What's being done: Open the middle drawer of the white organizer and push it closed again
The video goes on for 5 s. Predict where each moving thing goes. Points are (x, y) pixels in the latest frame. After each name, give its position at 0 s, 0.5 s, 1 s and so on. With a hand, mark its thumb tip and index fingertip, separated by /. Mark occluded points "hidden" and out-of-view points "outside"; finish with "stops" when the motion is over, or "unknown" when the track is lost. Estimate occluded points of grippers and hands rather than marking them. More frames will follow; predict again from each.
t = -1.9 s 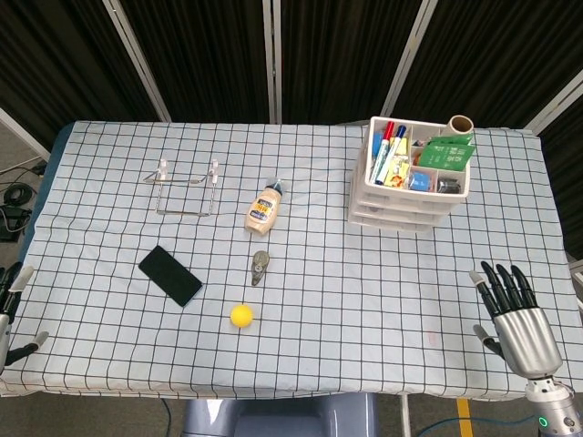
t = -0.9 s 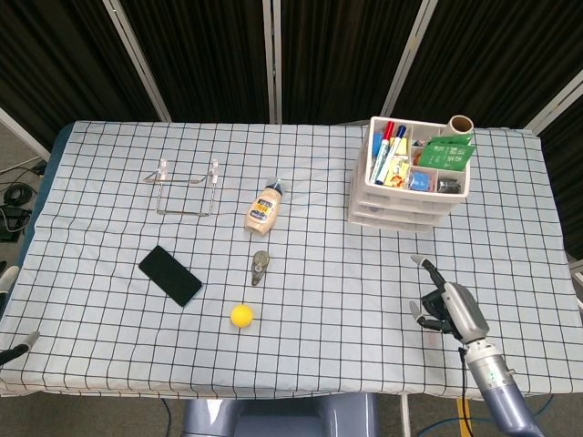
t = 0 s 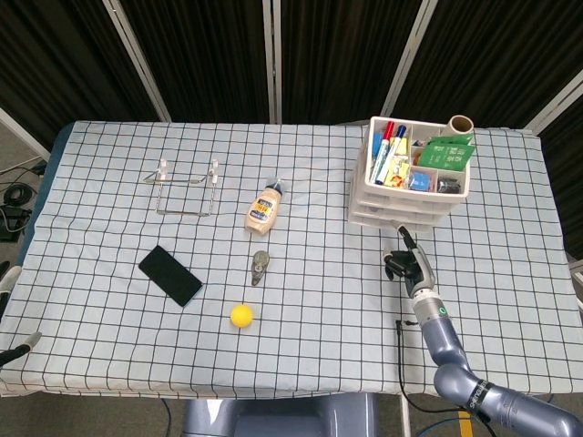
white desktop organizer: (409, 174) (409, 174) (408, 174) (406, 174) (400, 177) (395, 180) stops
clear plastic drawer: (399, 193) (399, 193) (399, 193) (396, 194) (390, 198) (385, 205) (382, 210) stops
right robot hand: (387, 249)/(394, 223) (387, 244)/(394, 219) (384, 239)/(390, 216) (378, 236)/(382, 216) (371, 240)/(373, 219) (365, 250)/(363, 228) (362, 262)/(361, 237) (362, 274)/(362, 240) (371, 274)/(371, 234) (381, 266)/(382, 228) (380, 262)/(382, 228)

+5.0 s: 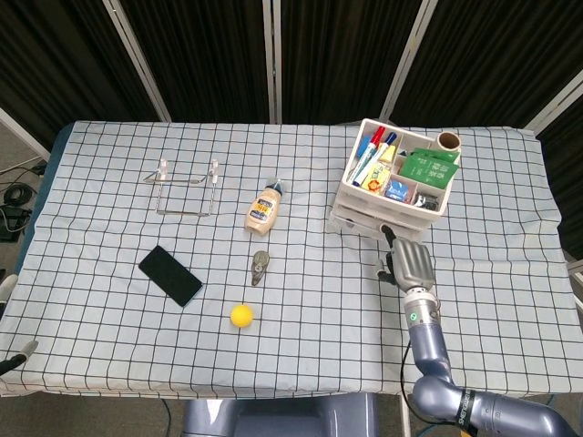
clear plastic drawer: (382, 210) (378, 224) (373, 241) stops
left robot hand: (36, 342)/(16, 276) (36, 341)/(15, 275) (36, 342)/(16, 277) (36, 342)/(16, 277) (35, 342)/(14, 276) (30, 340)/(8, 274) (22, 335)/(0, 271) (17, 331)/(0, 269) (17, 331)/(0, 269) (20, 331)/(0, 269) (22, 332)/(0, 269)
right robot hand: (380, 262)/(382, 228) (377, 258)/(374, 239) (372, 268)/(370, 249) (369, 271)/(367, 246) (366, 274)/(365, 245) (360, 274)/(356, 241) (359, 266)/(350, 239) (367, 259)/(352, 234) stops

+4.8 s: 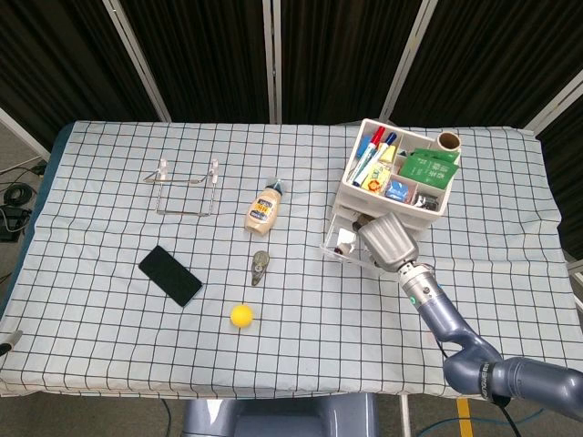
right robot hand: (372, 258)/(355, 233) (368, 258)/(355, 238) (366, 256)/(353, 237) (363, 256)/(351, 239) (356, 257)/(346, 242) (353, 256)/(343, 243) (354, 256)/(344, 245) (354, 256)/(345, 246) (353, 255)/(344, 247) stops

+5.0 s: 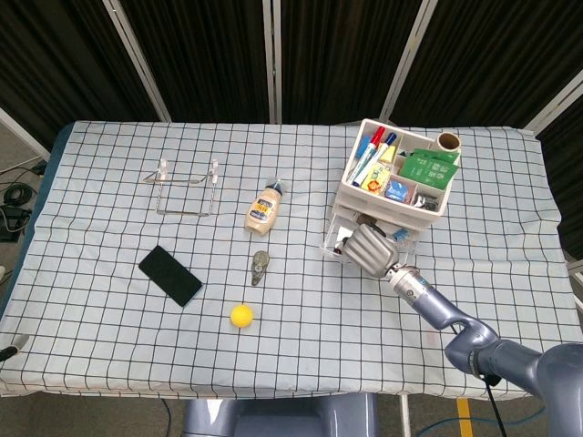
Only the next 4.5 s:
left robot hand: (27, 336)/(2, 269) (27, 336)/(2, 269) (26, 336)/(0, 269) (26, 337)/(0, 270) (26, 340)/(0, 273) (26, 344)/(0, 277) (29, 346)/(5, 278) (33, 345)/(9, 278) (34, 344)/(11, 277) (40, 341)/(21, 274)
right robot hand: (352, 255)/(340, 246) (351, 255)/(340, 246) (351, 256)/(342, 249) (358, 255)/(349, 245) (382, 250)/(373, 237) (432, 253)/(425, 238) (472, 259)/(468, 246) (492, 267)/(493, 252) (506, 277)/(503, 249) (501, 286)/(506, 245)

